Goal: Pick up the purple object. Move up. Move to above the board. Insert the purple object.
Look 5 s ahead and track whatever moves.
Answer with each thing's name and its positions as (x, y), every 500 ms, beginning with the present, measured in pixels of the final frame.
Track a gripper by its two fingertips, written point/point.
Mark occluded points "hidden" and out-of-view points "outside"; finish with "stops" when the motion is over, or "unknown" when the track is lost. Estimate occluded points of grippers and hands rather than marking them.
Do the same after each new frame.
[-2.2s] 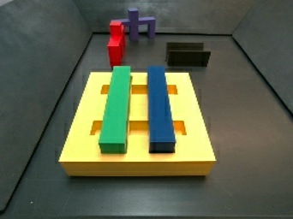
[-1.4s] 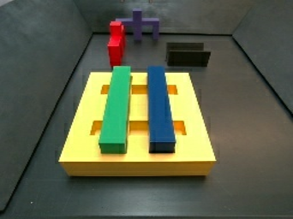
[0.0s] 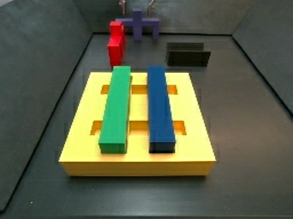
purple three-legged block: (137, 25) (136, 25) (135, 24) (134, 24) (133, 13) hidden hidden hidden hidden (139, 4) (142, 22)
robot gripper: (125, 15)/(149, 16) (126, 15)/(146, 16) (128, 15)/(142, 16) (129, 15)/(140, 16) outside outside outside outside outside outside outside

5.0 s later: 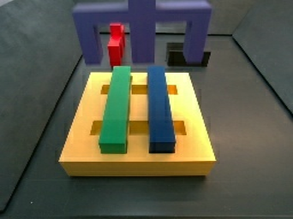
purple three-legged block: (142, 22) (144, 67) (141, 79) (140, 86) (139, 89) (138, 91) (139, 97) (138, 104) stops
robot gripper: outside (125, 51)/(160, 47) (123, 65)/(156, 62) (123, 73)/(154, 71) (123, 77)/(154, 75) (122, 79)/(153, 77) (123, 87)/(153, 85) (123, 94)/(152, 93) stops

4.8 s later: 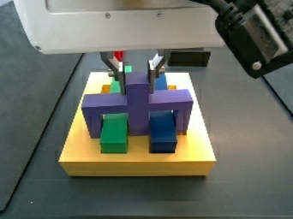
robot gripper: (123, 95)/(152, 93) (123, 94)/(151, 93) (120, 94)/(148, 93) (118, 94)/(146, 92) (118, 96)/(147, 95) (123, 99)/(152, 98) (124, 102)/(153, 101) (125, 99)/(155, 98) (125, 99)/(155, 98) (125, 99)/(154, 98) (125, 97)/(154, 96)

